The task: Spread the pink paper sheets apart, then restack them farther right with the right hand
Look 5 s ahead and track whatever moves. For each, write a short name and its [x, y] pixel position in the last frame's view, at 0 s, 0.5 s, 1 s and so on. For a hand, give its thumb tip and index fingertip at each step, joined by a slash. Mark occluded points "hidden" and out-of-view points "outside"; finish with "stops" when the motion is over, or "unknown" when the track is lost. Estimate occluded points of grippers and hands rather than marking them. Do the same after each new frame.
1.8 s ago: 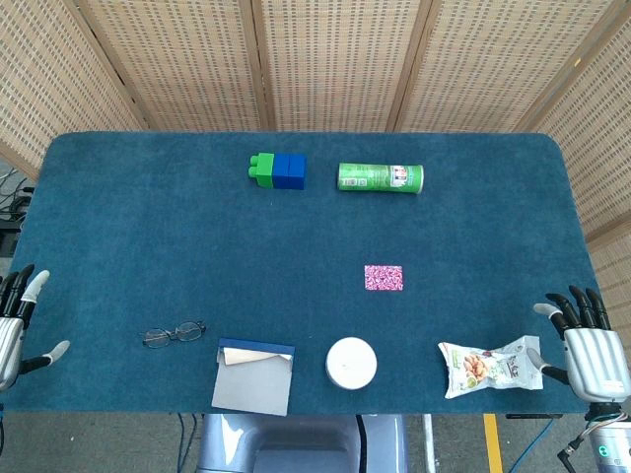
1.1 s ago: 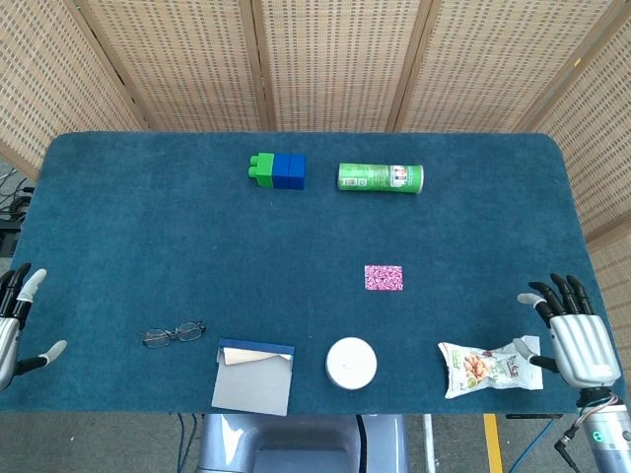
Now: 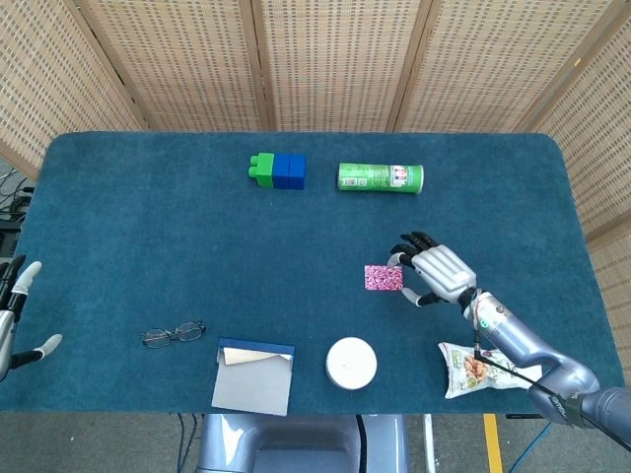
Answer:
pink patterned paper sheet: [384, 278] [384, 278] [384, 278] [385, 277] [395, 276] [422, 277] [434, 279] [440, 281] stops
pink patterned paper sheet: [384, 278] [384, 278] [384, 278] [384, 278] [387, 277] [394, 277] [394, 277] [394, 277] [394, 277] [395, 276] [396, 269]
left robot hand: [60, 336]/[39, 263] [59, 338]/[38, 265] [57, 340]/[36, 267] [55, 341]/[34, 268] [55, 341]/[34, 269] [60, 340]/[39, 267] [62, 340]/[42, 268] [61, 340]/[41, 268] [56, 342]/[35, 270] [52, 344]/[29, 272] [52, 346]/[28, 274]
right robot hand: [403, 290]/[388, 266] [400, 299]/[385, 274] [398, 302]/[382, 279] [397, 305]/[382, 283] [409, 305]/[394, 282] [435, 305]/[420, 283] [447, 308]/[433, 284] [439, 303]/[425, 279] [424, 305]/[410, 282] [412, 306]/[398, 284] [413, 299]/[398, 277]

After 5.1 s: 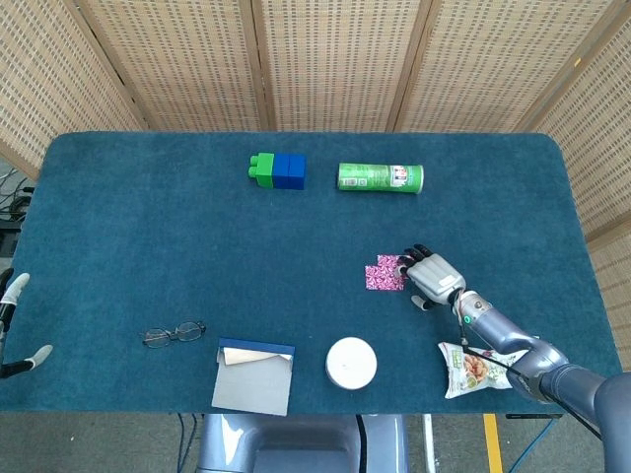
pink patterned paper sheet: [396, 267] [395, 256] stops
right robot hand: [412, 298]/[398, 276] [410, 286]/[395, 265] [408, 279]/[393, 258] [403, 290]/[393, 264] [398, 293]/[390, 264] [395, 293]/[386, 265] [393, 297]/[383, 269] [391, 304]/[381, 276] stops

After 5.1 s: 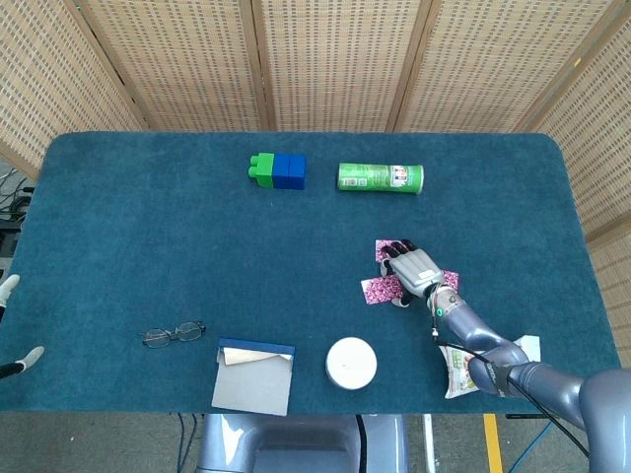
pink patterned paper sheet: [382, 290] [382, 290] [380, 287] [385, 279] [421, 277] [441, 279] stops
right robot hand: [392, 301]/[384, 275] [392, 301]/[384, 275] [389, 299]/[383, 273] [395, 290]/[389, 265] [431, 288]/[426, 263] [450, 290]/[446, 265] [451, 289]/[442, 257] [424, 274]/[415, 240] [406, 269]/[400, 237] stops

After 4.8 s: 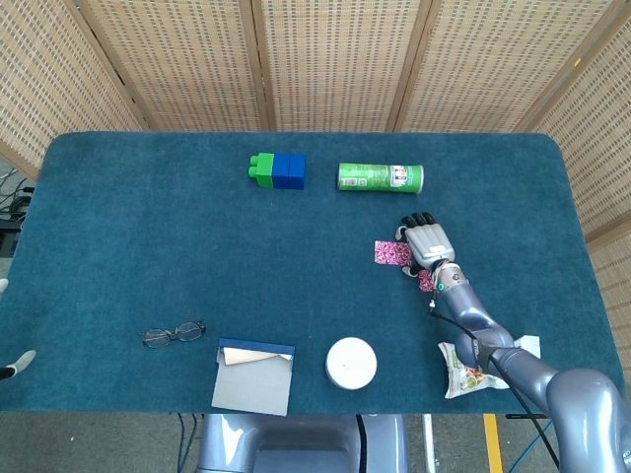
pink patterned paper sheet: [393, 253] [393, 253] [393, 253] [393, 253] [393, 253] [392, 253] [391, 253] [399, 254] [423, 265] [438, 274] [440, 276]
right robot hand: [403, 268]/[398, 239] [402, 268]/[398, 239] [402, 268]/[398, 240] [401, 268]/[398, 241] [402, 268]/[398, 241] [400, 267]/[398, 242] [400, 266]/[397, 241] [409, 268]/[405, 242] [433, 280]/[429, 254] [447, 288]/[443, 262] [454, 288]/[447, 258]

